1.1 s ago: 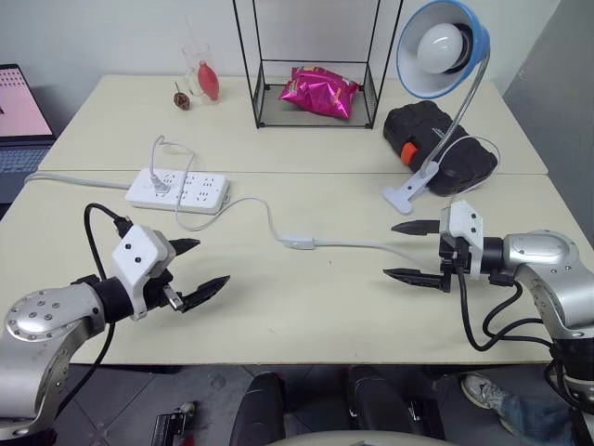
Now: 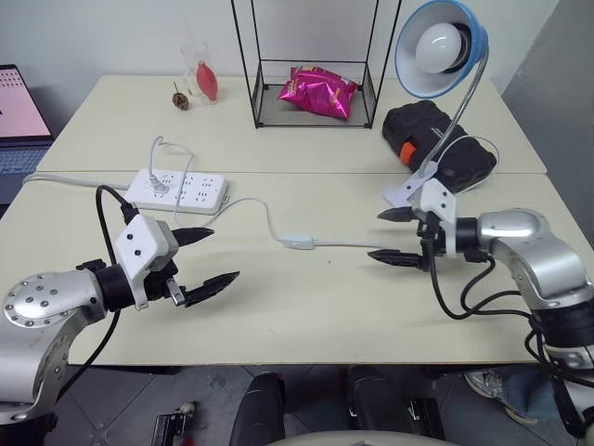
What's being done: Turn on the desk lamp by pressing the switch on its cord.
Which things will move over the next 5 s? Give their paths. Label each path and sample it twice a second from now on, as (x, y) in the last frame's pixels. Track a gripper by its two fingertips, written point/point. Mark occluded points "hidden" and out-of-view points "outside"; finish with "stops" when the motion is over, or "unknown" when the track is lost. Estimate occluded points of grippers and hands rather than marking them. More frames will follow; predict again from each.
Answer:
white inline cord switch: (299, 242) (299, 242) (299, 242) (299, 242) (295, 244) (292, 246) (289, 248) stops
left gripper: (214, 231)/(239, 271) (225, 243)/(247, 285) (230, 248)/(249, 291) (227, 249)/(248, 291) (248, 241)/(265, 283) (268, 234)/(282, 276) (282, 231)/(292, 271) (286, 238)/(292, 265) (292, 247)/(294, 260) (291, 242)/(294, 260) (288, 231)/(293, 264)
right gripper: (377, 216)/(367, 254) (327, 221)/(320, 255) (310, 228)/(305, 259) (306, 233)/(302, 256) (303, 237)/(299, 256) (300, 240)/(297, 255) (298, 242)/(295, 256) stops

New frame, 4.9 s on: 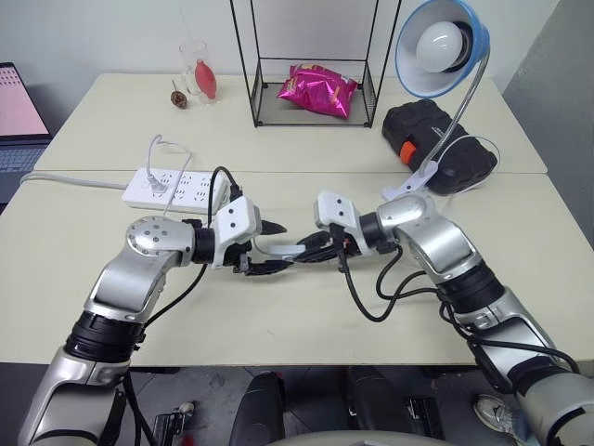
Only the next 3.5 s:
white inline cord switch: (288, 251) (287, 253) (287, 253) (288, 252) (288, 251) (283, 255) (289, 245) (291, 230)
left gripper: (288, 230)/(293, 263) (287, 232)/(293, 266) (289, 248)/(291, 261) (289, 248)/(291, 261) (289, 247)/(291, 260) (279, 228)/(285, 267) (244, 237)/(256, 276) (238, 247)/(251, 286)
right gripper: (295, 245)/(292, 259) (294, 247)/(291, 261) (295, 246)/(292, 260) (295, 246)/(293, 260) (295, 245)/(292, 259) (291, 247)/(289, 262) (296, 240)/(293, 253) (298, 225)/(295, 238)

